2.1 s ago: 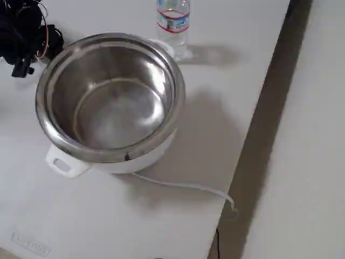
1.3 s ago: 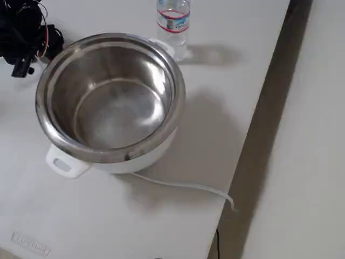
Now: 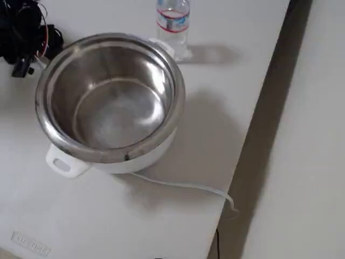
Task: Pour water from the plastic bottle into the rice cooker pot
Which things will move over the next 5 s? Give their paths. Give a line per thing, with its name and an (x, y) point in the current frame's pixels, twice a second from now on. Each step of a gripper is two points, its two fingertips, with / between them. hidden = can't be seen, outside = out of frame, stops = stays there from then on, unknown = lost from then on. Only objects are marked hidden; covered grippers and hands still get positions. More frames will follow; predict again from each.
clear plastic water bottle: (174, 25) (174, 25) (174, 25) (174, 25) (174, 25) (174, 25) (174, 26) (177, 31) (180, 35) (183, 32) (186, 19)
black robot gripper: (53, 62)/(57, 57) (53, 62)/(57, 57) (65, 58)/(70, 51) (93, 49)/(94, 35) (127, 38)/(121, 13) (155, 38)/(146, 3) (169, 50)/(164, 11) (175, 53)/(171, 20) (180, 56)/(178, 30) (186, 52)/(183, 31) (190, 39)/(187, 20)

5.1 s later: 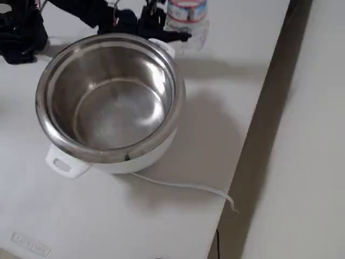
clear plastic water bottle: (187, 16) (176, 13) (165, 10) (154, 9) (145, 17) (137, 23) (137, 27) (137, 30) (134, 33) (131, 35) (127, 35)
black robot gripper: (191, 36)/(188, 18) (179, 24)/(175, 19) (166, 12)/(162, 21) (156, 3)/(152, 22) outside outside outside (151, 1)/(147, 10) (152, 1)/(145, 11) (149, 1)/(142, 12) (146, 2)/(139, 12)

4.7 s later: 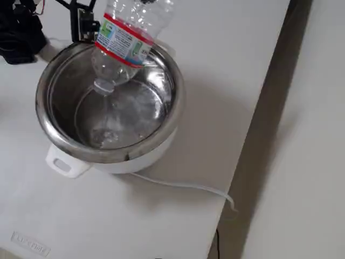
clear plastic water bottle: (129, 35) (126, 35) (132, 29) (140, 21) (148, 13) (164, 8) (180, 2) (187, 5) (187, 13) (188, 19) (188, 19)
black robot gripper: (148, 2)/(141, 12) (144, 2)/(138, 12) outside outside outside outside outside outside outside (194, 38)/(185, 10) (174, 24)/(165, 3)

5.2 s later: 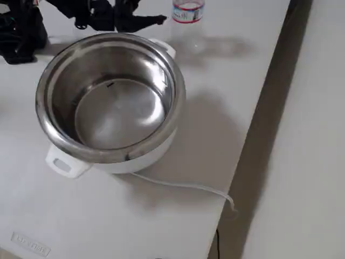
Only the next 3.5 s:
black robot gripper: (167, 18)/(157, 0) (121, 27)/(126, 4) (84, 46)/(89, 35) (68, 54)/(73, 47) (56, 59)/(62, 54) stops

